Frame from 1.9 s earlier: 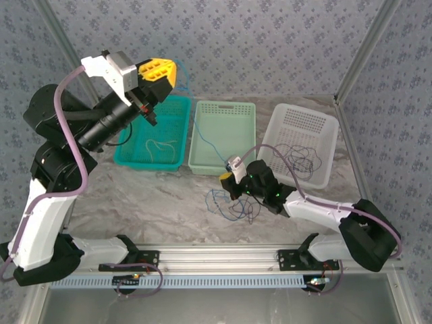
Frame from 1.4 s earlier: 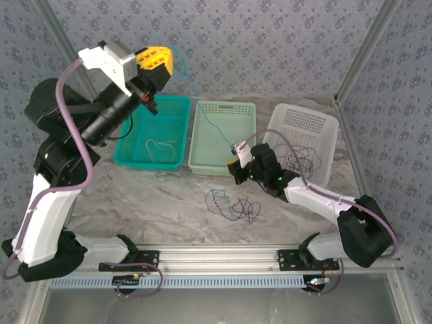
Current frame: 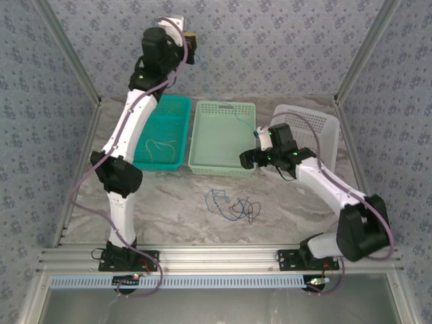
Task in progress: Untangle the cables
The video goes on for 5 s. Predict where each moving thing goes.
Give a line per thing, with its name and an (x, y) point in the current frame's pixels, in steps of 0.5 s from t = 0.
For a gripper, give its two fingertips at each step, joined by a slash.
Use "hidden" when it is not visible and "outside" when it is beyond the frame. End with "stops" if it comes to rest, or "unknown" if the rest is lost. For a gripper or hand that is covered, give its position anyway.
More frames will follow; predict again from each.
blue cable: (219, 95) (209, 71) (205, 71) (202, 73) (209, 83) (216, 93) (220, 105) (220, 119) (219, 130) (217, 131) (215, 130)
robot's left gripper: (194, 36)/(194, 36) outside outside (182, 2)/(182, 2) (221, 29)/(221, 29) (231, 42)/(231, 42) (232, 68)/(232, 68) (231, 95)/(233, 95) (221, 115)/(230, 116) (200, 128)/(222, 134) (176, 145)/(200, 149)
robot's right gripper: (243, 158)/(264, 151) (254, 149)/(276, 144) (261, 157)/(283, 152) (265, 156)/(288, 152) (266, 156)/(289, 152) (266, 156)/(289, 152) (267, 155)/(290, 151) (268, 154)/(291, 150) (266, 153)/(288, 150) (245, 171)/(264, 162) (225, 201)/(237, 193)

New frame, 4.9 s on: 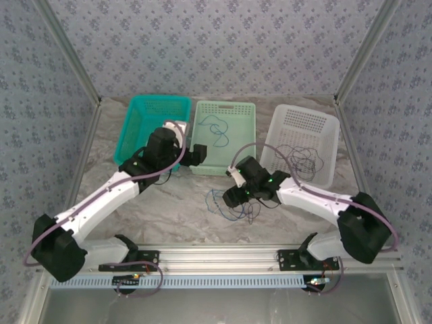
blue cable: (216, 199) (216, 199) (218, 195) (224, 169) (224, 153) (223, 153) (224, 147) (227, 135) (232, 133) (238, 150) (239, 150)
white cable: (228, 201) (228, 201) (229, 200) (231, 190) (232, 180) (233, 178) (231, 178) (227, 178) (222, 177) (216, 173) (213, 166)
robot's left gripper: (180, 142)/(203, 147) (171, 147)/(195, 150) (167, 149)/(191, 151) (166, 152)/(190, 154) (184, 156)/(205, 161) (214, 169)/(229, 182) (225, 166)/(238, 176) (228, 169)/(228, 170) (221, 170)/(222, 170) (217, 167)/(218, 167) (215, 155)/(217, 156)
robot's right gripper: (227, 198)/(240, 190) (222, 197)/(231, 191) (226, 192)/(227, 192) (233, 166)/(233, 166) (235, 146)/(236, 145) (234, 146)/(234, 146) (230, 146)/(231, 146) (243, 128)/(243, 128) (238, 125)/(239, 124) (227, 139)/(242, 134) (220, 182)/(233, 170)

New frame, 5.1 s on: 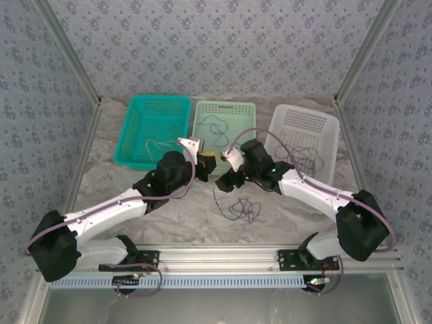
white cable: (212, 166) (209, 163) (204, 159) (201, 159) (199, 160) (198, 161) (198, 156) (192, 157) (176, 150) (160, 143) (154, 144)
robot's left gripper: (215, 155)/(217, 156) (213, 152)/(214, 153) (210, 146)/(211, 146) (203, 142)/(204, 142) (198, 141)/(200, 141) (201, 141)/(203, 142) (203, 137)/(204, 137) (174, 113)/(176, 114) (143, 90)/(145, 90) (137, 100)/(141, 99) (131, 126)/(148, 120)
robot's right gripper: (217, 180)/(229, 167) (210, 175)/(222, 161) (210, 176)/(222, 164) (205, 174)/(218, 165) (208, 179)/(220, 170) (207, 171)/(219, 163) (202, 168)/(206, 166) (204, 172)/(205, 172) (186, 147)/(187, 147) (163, 128)/(164, 128) (155, 133)/(171, 130)

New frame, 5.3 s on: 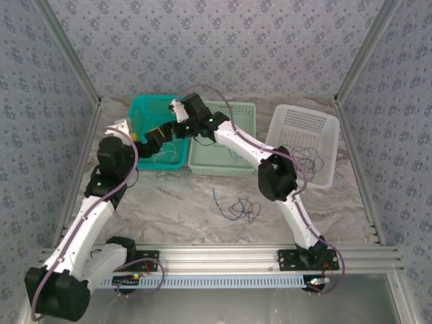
blue cable: (228, 208) (228, 208) (228, 208) (228, 208) (221, 197) (223, 177) (224, 165) (227, 154) (229, 150) stops
robot's left gripper: (136, 135)/(157, 130) (152, 149)/(175, 148) (152, 154)/(174, 152) (152, 154)/(174, 152) (150, 154)/(173, 152) (176, 156)/(195, 160) (179, 161)/(198, 168) (176, 164)/(196, 170) (174, 165)/(195, 170) (171, 163)/(192, 167) (167, 161)/(188, 165)
robot's right gripper: (158, 135)/(174, 131) (199, 170)/(212, 157) (224, 215)/(233, 202) (223, 221)/(228, 213) (221, 209)/(221, 208) (227, 193)/(227, 193) (229, 171)/(229, 170) (224, 140)/(231, 140) (222, 155)/(235, 149) (214, 195)/(226, 189) (211, 209)/(221, 202)

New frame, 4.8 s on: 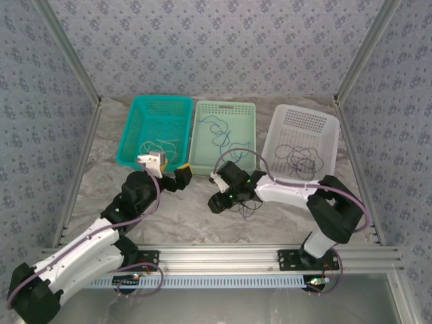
white cable: (219, 211) (216, 211) (213, 198) (210, 186) (207, 173) (205, 168) (203, 165) (201, 165) (203, 163) (206, 160) (192, 160)
robot's left gripper: (168, 160)/(189, 164) (166, 162)/(188, 166) (166, 162)/(188, 166) (164, 162)/(186, 167) (167, 163)/(188, 167) (174, 167)/(191, 171) (180, 165)/(195, 168) (187, 162)/(199, 166) (193, 156)/(193, 157) (172, 156)/(172, 156) (143, 138)/(143, 138)
robot's right gripper: (212, 207)/(223, 200) (211, 212)/(220, 205) (215, 208)/(216, 208) (213, 193)/(214, 193) (219, 179)/(219, 178) (218, 165)/(218, 165) (213, 165)/(214, 165) (211, 166)/(211, 165) (213, 165)/(213, 165) (233, 158)/(234, 158) (225, 177)/(225, 177)

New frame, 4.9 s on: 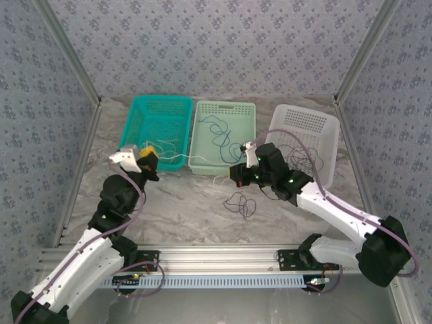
white cable: (153, 149) (153, 149) (153, 149) (159, 150) (163, 151) stops
white cable: (197, 164) (174, 143) (161, 122) (163, 135) (165, 143) stops
black cable: (240, 205) (240, 205) (240, 205) (240, 205) (240, 205) (240, 205) (240, 205) (237, 196) (236, 185) (237, 175) (238, 167)
teal basket: (156, 132) (156, 132) (156, 132) (161, 133) stops
robot's left gripper: (152, 148)/(152, 148) (135, 104)/(136, 104) (132, 85)/(133, 85) (144, 106)/(150, 105) (147, 103)/(170, 103) (167, 122)/(190, 126) (177, 137)/(199, 142) (174, 137)/(197, 142) (190, 150)/(208, 159) (198, 162)/(211, 167) (216, 178)/(226, 177)
robot's right gripper: (229, 171)/(229, 171) (195, 161)/(195, 161) (169, 137)/(171, 137) (164, 139)/(179, 138) (173, 143)/(187, 138) (241, 197)/(255, 193) (240, 208)/(249, 206) (244, 198)/(244, 198) (245, 181)/(245, 181) (246, 171)/(247, 171) (248, 165)/(248, 165)

